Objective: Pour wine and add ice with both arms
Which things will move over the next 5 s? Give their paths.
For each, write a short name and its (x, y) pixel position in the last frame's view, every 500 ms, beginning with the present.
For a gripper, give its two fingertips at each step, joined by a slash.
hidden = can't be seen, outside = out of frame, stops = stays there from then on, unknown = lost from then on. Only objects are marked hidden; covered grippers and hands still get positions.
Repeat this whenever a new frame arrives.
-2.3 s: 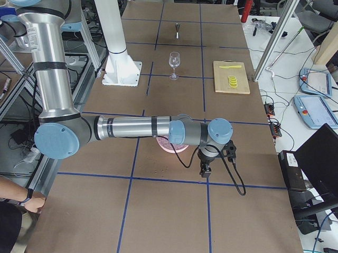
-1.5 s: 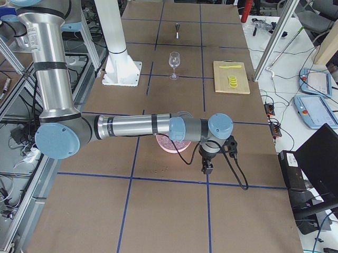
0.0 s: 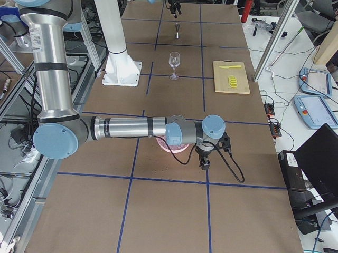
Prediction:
robot's left gripper: (179, 16)/(175, 19) (172, 18)/(167, 21) (169, 26)/(166, 29) (171, 29)/(168, 33) (175, 29)/(173, 34) (178, 31)/(176, 37) (179, 29)/(178, 34) (178, 31)/(177, 36) stops
robot's right gripper: (196, 148)/(201, 165) (196, 145)/(201, 162) (197, 144)/(202, 160) (197, 143)/(201, 160) (196, 142)/(201, 159) (197, 142)/(202, 159) (197, 141)/(202, 157) stops

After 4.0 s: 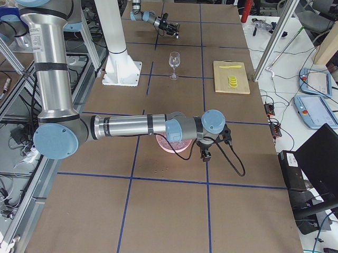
steel jigger: (177, 31) (177, 31) (177, 31) (177, 31) (176, 34) (177, 37) (177, 40) (177, 42) (177, 44) stops
robot's left gripper: (177, 33)/(176, 36) (177, 32)/(176, 35) (178, 32)/(177, 34) (177, 32)/(177, 34) (177, 36)/(176, 37) (178, 41)/(177, 42) (179, 42)/(178, 44) (179, 43)/(177, 46) (178, 47)/(177, 49) stops

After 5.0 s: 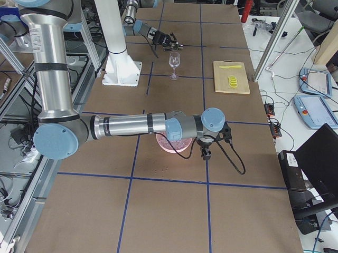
steel jigger: (177, 46) (178, 46) (178, 46) (179, 45) (179, 42) (180, 38) (180, 35) (179, 34) stops
robot's left gripper: (180, 47)/(179, 50) (182, 46)/(180, 49) (182, 46)/(181, 48) (182, 46)/(180, 48) (182, 44)/(181, 46) (182, 40)/(181, 42) (182, 36)/(181, 38) (180, 35)/(179, 36) stops

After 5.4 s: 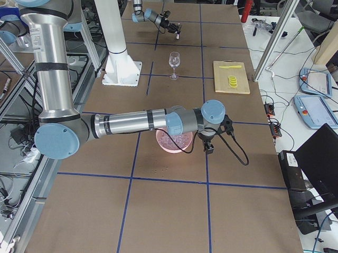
robot's left gripper: (179, 33)/(178, 34) (179, 33)/(178, 34) (179, 33)/(178, 34) (178, 34)/(178, 35) (179, 33)/(178, 35) (178, 32)/(176, 36) (173, 30)/(170, 34) (175, 22)/(170, 26) (187, 14)/(182, 19) (190, 11)/(185, 17) (190, 11)/(185, 17)
robot's right gripper: (199, 133)/(205, 150) (199, 133)/(205, 150) (199, 133)/(205, 150) (199, 133)/(205, 150) (199, 133)/(205, 150) (199, 133)/(205, 149) (200, 130)/(205, 147) (199, 123)/(204, 139) (189, 117)/(190, 132) (175, 127)/(175, 141) (173, 130)/(173, 143)

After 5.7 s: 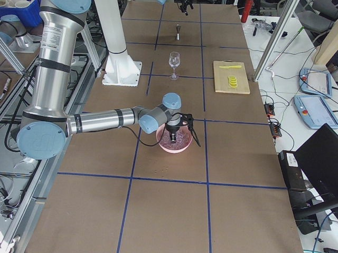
clear ice cube: (173, 141) (173, 140) (176, 133) (183, 111) (181, 85) (180, 59) (178, 54) (176, 55) (175, 56) (175, 60) (174, 63)
robot's right gripper: (172, 135)/(173, 143) (172, 137)/(172, 142) (173, 132)/(174, 136) (189, 103)/(189, 107) (193, 65)/(191, 68) (179, 49)/(177, 51) (175, 48)/(173, 51) (177, 48)/(172, 54) (180, 52)/(173, 62) (184, 74)/(180, 85) (192, 97)/(190, 109)

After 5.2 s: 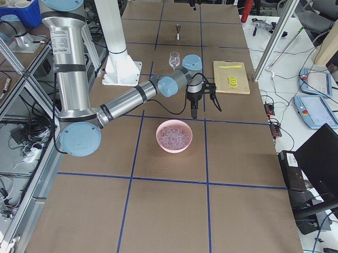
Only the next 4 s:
robot's left gripper: (199, 5)/(194, 11) outside/(201, 1) outside/(191, 1) outside/(189, 0) outside/(185, 2) outside/(184, 3) outside/(187, 3) stops
robot's right gripper: (195, 107)/(195, 119) (201, 130)/(204, 144) (201, 143)/(204, 160) (196, 153)/(201, 170) stops

